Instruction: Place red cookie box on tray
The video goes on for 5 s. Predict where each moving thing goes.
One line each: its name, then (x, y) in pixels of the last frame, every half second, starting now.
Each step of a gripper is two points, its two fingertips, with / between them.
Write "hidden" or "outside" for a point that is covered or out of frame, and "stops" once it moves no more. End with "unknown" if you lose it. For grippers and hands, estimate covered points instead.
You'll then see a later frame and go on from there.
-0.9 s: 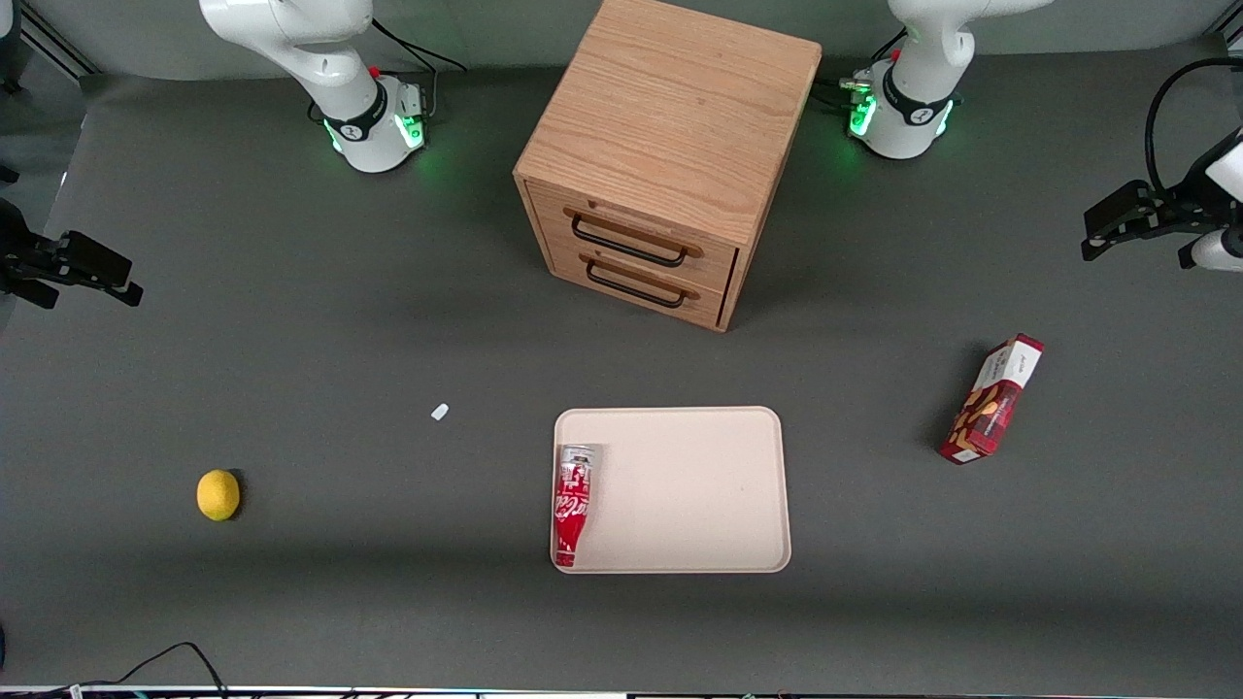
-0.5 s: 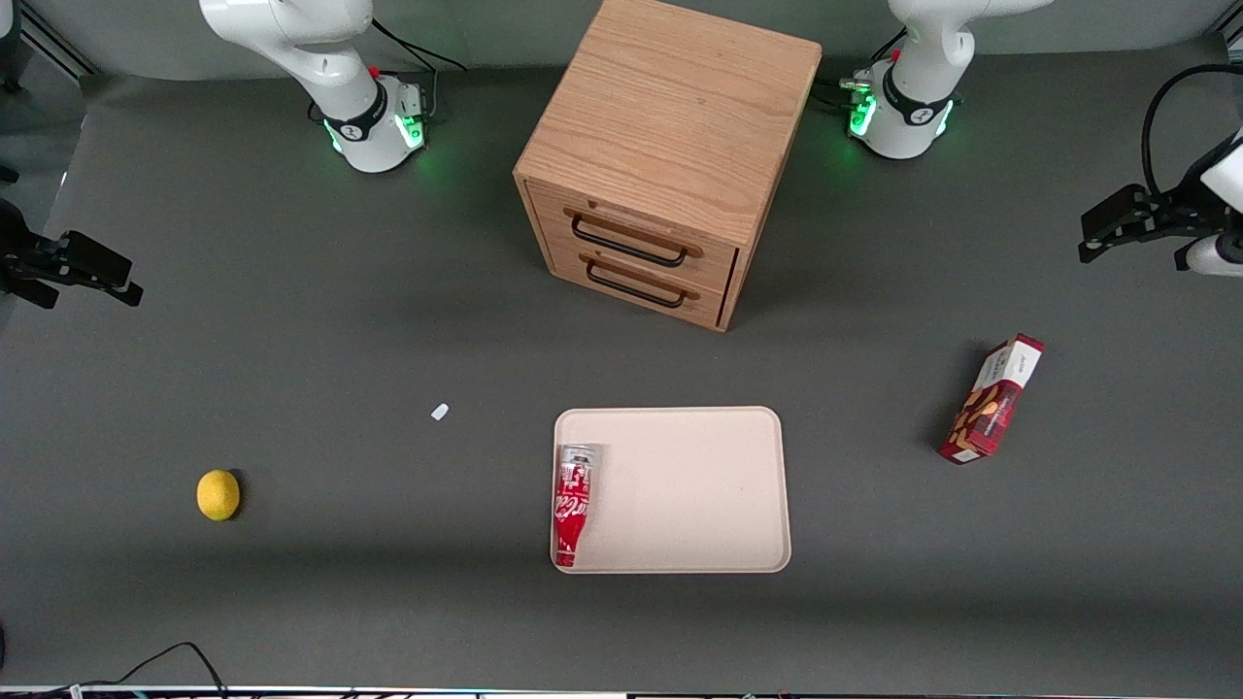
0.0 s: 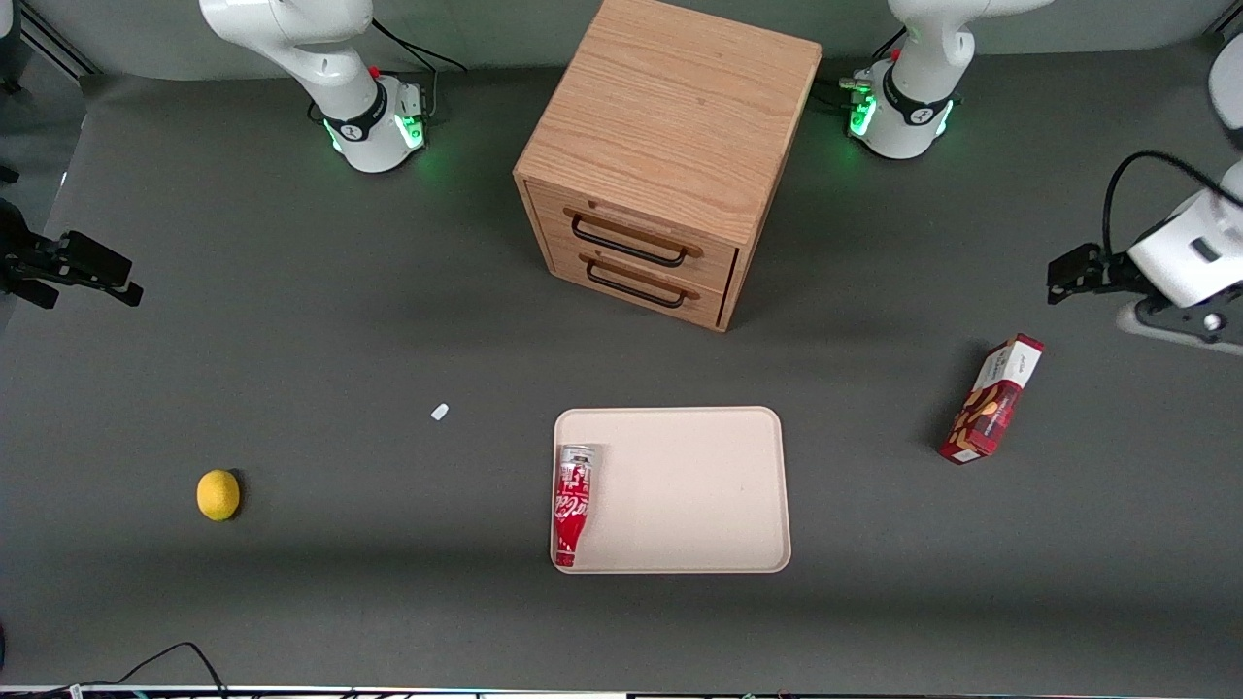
red cookie box: (992, 398) (992, 398) (992, 398) (992, 398) (991, 398) (993, 399) (1013, 398) (1012, 401) (913, 427) (826, 453) (781, 469)
gripper: (1054, 297)/(1134, 312) (1008, 347)/(1073, 371) (991, 374)/(1048, 401) (972, 386)/(1024, 411) (981, 395)/(1007, 407) (989, 399)/(997, 403) (1017, 401)/(1026, 405) (1031, 394)/(1042, 397) (916, 419)/(926, 419) (816, 464)/(824, 463) (771, 474)/(779, 473)

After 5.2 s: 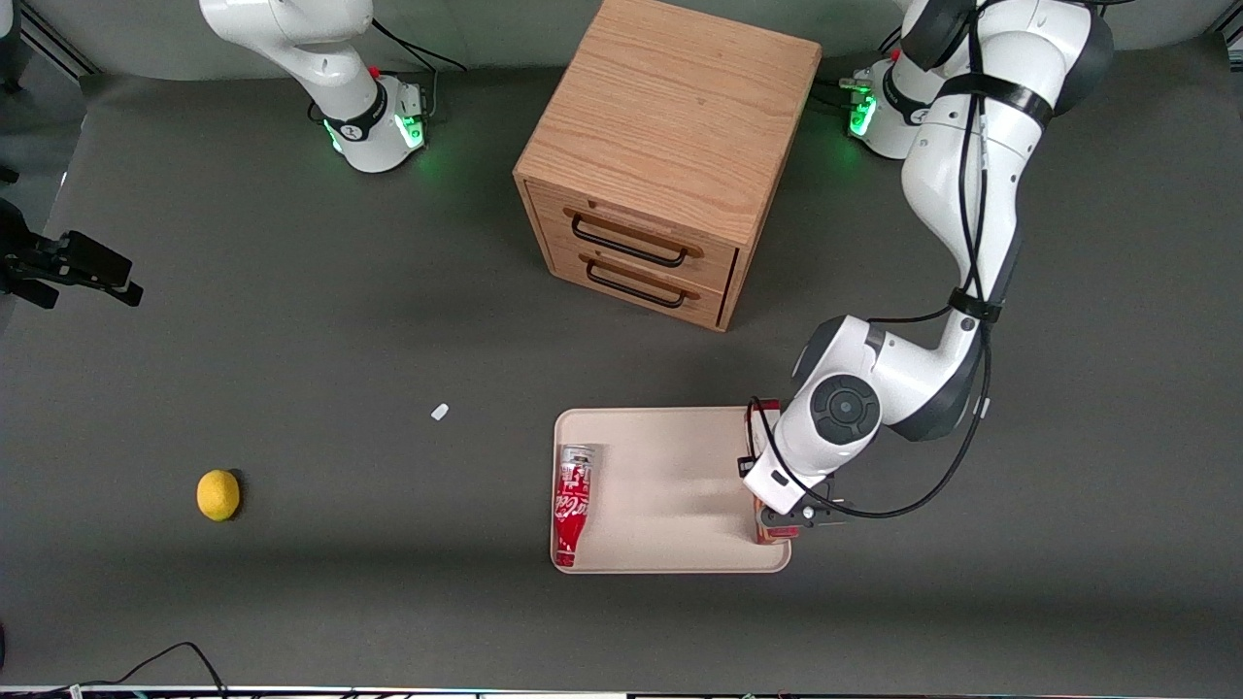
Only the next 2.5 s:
gripper: (768, 476)/(776, 475) (754, 486)/(795, 485) (748, 491)/(806, 490) (805, 475)/(869, 467) (982, 370)/(1060, 367) (1061, 284)/(1146, 281)

